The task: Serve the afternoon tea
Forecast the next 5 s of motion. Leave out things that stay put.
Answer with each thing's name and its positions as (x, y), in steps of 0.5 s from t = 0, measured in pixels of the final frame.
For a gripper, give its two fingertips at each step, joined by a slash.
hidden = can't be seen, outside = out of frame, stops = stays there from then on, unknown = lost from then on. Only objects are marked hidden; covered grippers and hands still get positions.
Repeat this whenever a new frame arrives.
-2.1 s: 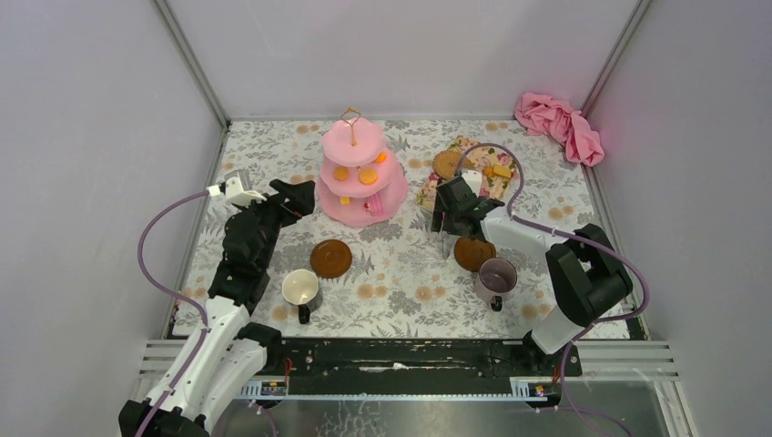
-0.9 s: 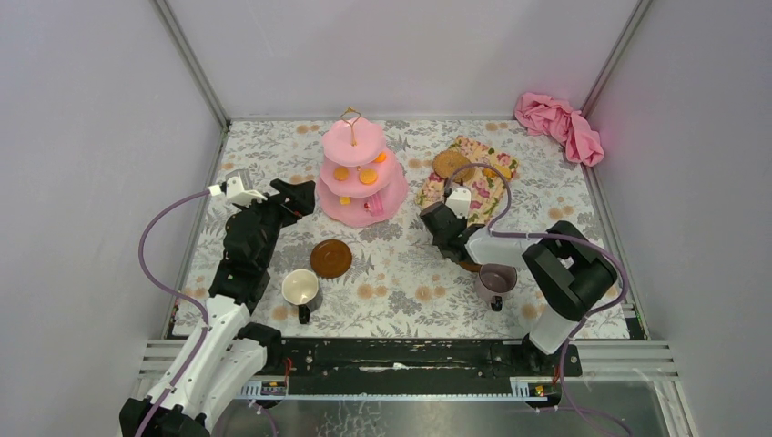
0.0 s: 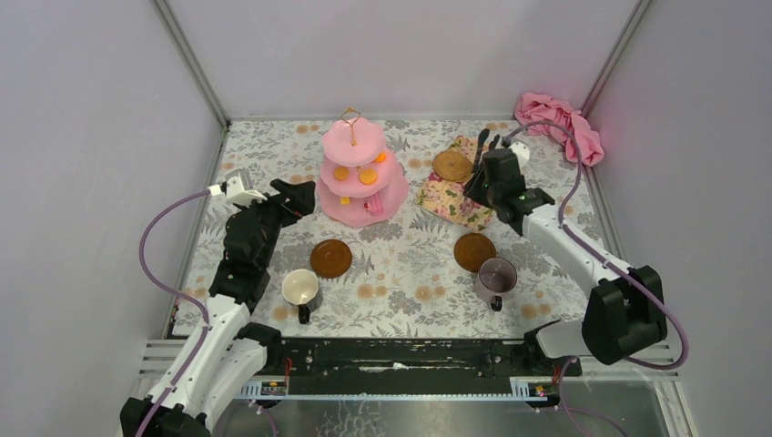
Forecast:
black-tipped metal tongs: (479, 163) (486, 145) (483, 134) (491, 137) (492, 147) (490, 157) (491, 164) (493, 171) (493, 179) (481, 191) (474, 190)
robot's right gripper: (466, 187)/(475, 191) (476, 157)/(480, 163) (473, 138)/(474, 146) (480, 131)/(478, 139) (482, 146)/(480, 154) (483, 153)/(480, 160) (484, 160)/(481, 167) (484, 164)/(481, 172) (480, 170)/(476, 177) (470, 181)/(467, 189) (463, 189)/(461, 197)

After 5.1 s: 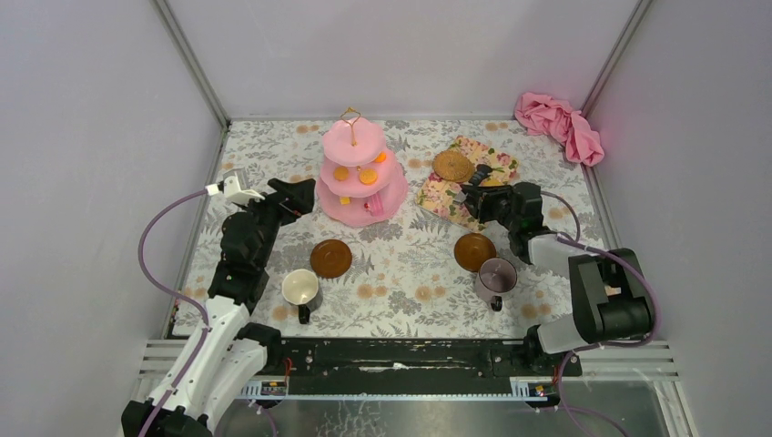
black-tipped metal tongs: (473, 190) (482, 192) (487, 199) (490, 205) (492, 206) (493, 205) (495, 204) stops
robot's right gripper: (461, 187)/(460, 194) (468, 192)/(468, 204) (473, 205)/(474, 217) (479, 212)/(480, 223) (483, 211)/(484, 222) (487, 211)/(488, 221) (491, 209)/(491, 220) (489, 207)/(490, 216) stops

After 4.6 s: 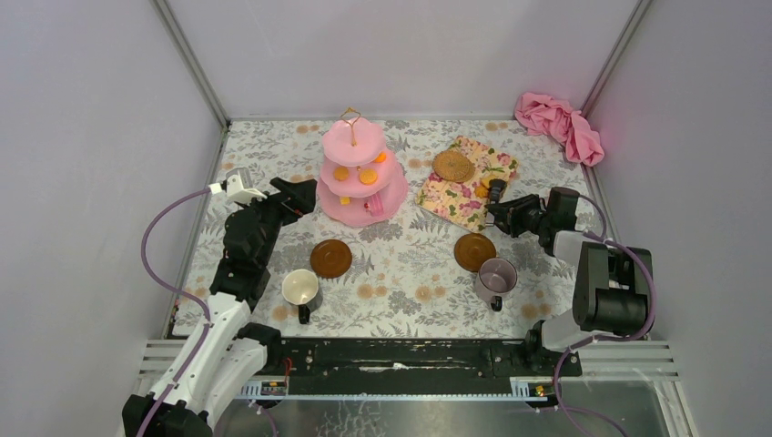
black-tipped metal tongs: (493, 202) (494, 199) (491, 200) (491, 196) (490, 196) (493, 189) (459, 167) (424, 145) (394, 147) (385, 152) (387, 151)
yellow rectangular cake: (489, 182) (488, 181) (486, 181) (485, 179) (485, 177) (492, 176) (451, 147) (408, 117) (376, 120) (366, 143) (364, 150)
robot's right gripper: (486, 206)/(487, 214) (488, 202)/(488, 210) (484, 206)/(485, 214) (483, 202)/(485, 210) (483, 204)/(483, 205) (484, 197)/(484, 197) (459, 178)/(459, 178) (417, 157)/(418, 158) (387, 166)/(388, 167) (380, 171)/(380, 171) (382, 171)/(383, 171)

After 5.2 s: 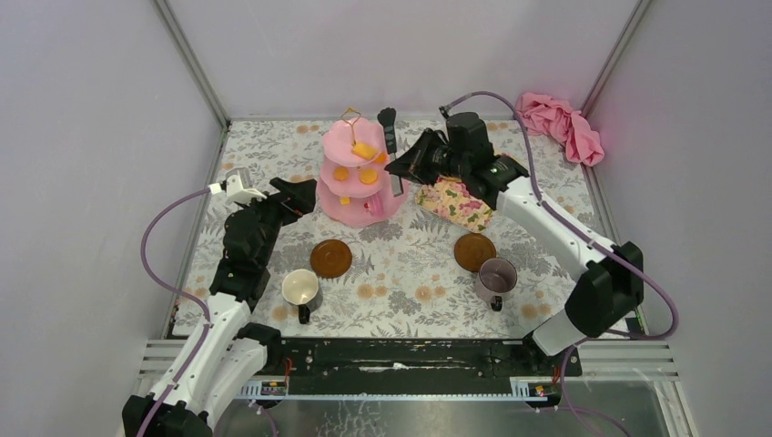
black-tipped metal tongs: (392, 150) (430, 161) (469, 172) (470, 179) (472, 186) (473, 187) (474, 189) (475, 190) (475, 191) (478, 191) (482, 191)
robot's right gripper: (388, 169)/(388, 170) (439, 169)/(439, 169) (466, 190)/(467, 190) (468, 205)/(469, 205) (469, 208)/(471, 208) (469, 209)/(474, 210) (469, 210)/(475, 211) (468, 213)/(475, 214) (469, 213)/(477, 214) (469, 213)/(478, 214) (476, 213)/(485, 215)

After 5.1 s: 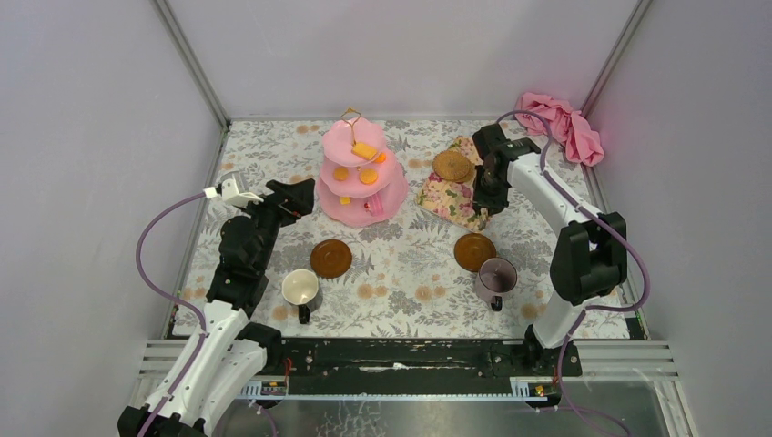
black-tipped metal tongs: (482, 191) (484, 192) (485, 193) (492, 203) (503, 218) (515, 227) (530, 230) (538, 232) (535, 234) stops
robot's right gripper: (477, 213)/(486, 215) (481, 213)/(490, 215) (480, 217)/(490, 219) (479, 215)/(490, 216) (480, 209)/(491, 211) (492, 213)/(503, 216) (512, 225)/(522, 230) (519, 226)/(529, 231) (523, 224)/(533, 230) (529, 226)/(538, 232) (526, 232)/(529, 233)

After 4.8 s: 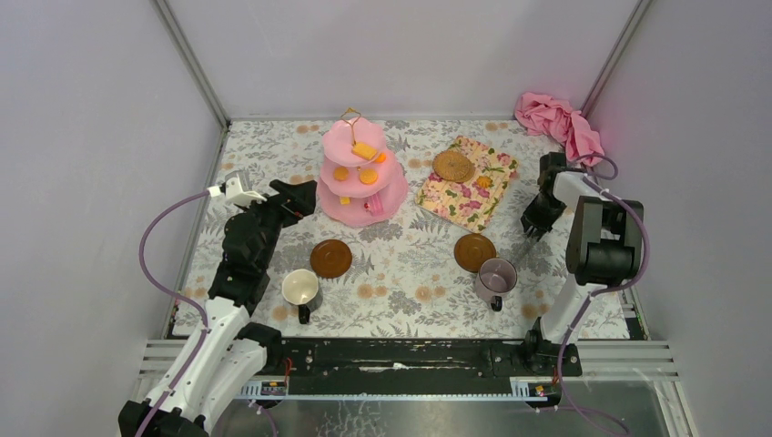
black-tipped metal tongs: (532, 237) (528, 238) (511, 220) (484, 198) (457, 177) (438, 191) (419, 206) (402, 219) (399, 218) (393, 217) (388, 217)
robot's left gripper: (289, 192)/(314, 181) (288, 192)/(314, 181) (285, 190)/(311, 180) (309, 172)/(333, 173) (343, 172)/(358, 179) (375, 166)/(383, 174) (385, 162)/(391, 169) (382, 164)/(388, 174) (379, 167)/(385, 179) (386, 164)/(393, 170) (389, 170)/(392, 172)
robot's right gripper: (526, 231)/(533, 236) (526, 232)/(528, 233) (536, 190)/(537, 191) (478, 154)/(479, 155) (445, 175)/(445, 175) (416, 210)/(415, 209) (395, 224)/(395, 224) (393, 219)/(393, 218) (390, 218)/(390, 217) (383, 217)/(383, 217) (379, 217)/(378, 217)

